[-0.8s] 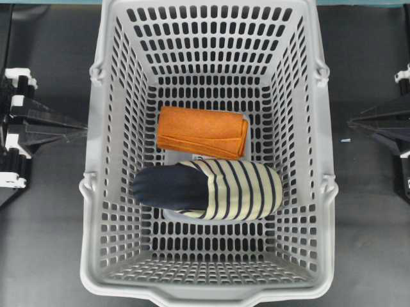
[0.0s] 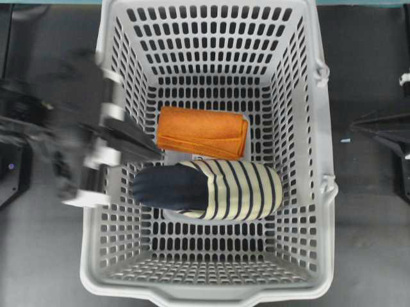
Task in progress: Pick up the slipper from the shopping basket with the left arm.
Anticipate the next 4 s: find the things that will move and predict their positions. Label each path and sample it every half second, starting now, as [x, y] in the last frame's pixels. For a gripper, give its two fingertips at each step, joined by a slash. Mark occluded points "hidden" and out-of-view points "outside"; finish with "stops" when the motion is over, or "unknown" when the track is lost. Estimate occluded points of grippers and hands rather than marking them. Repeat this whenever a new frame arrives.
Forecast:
striped slipper: [208, 189] [208, 190] [208, 190] [210, 186] [213, 178] [212, 173] [209, 171] [205, 174] [201, 176]
left gripper: [161, 157]/[161, 152] [179, 178]/[180, 159] [196, 200]/[198, 165] [202, 201]/[205, 163] [199, 189]/[203, 156] [200, 180]/[204, 153] [201, 177]/[204, 153] [200, 179]/[203, 154] [198, 181]/[201, 156]
right gripper: [351, 123]/[351, 126] [355, 123]/[355, 127] [358, 124]/[358, 127] [362, 123]/[362, 127] [365, 122]/[365, 125] [367, 122]/[367, 126] [368, 124]/[368, 127] stops

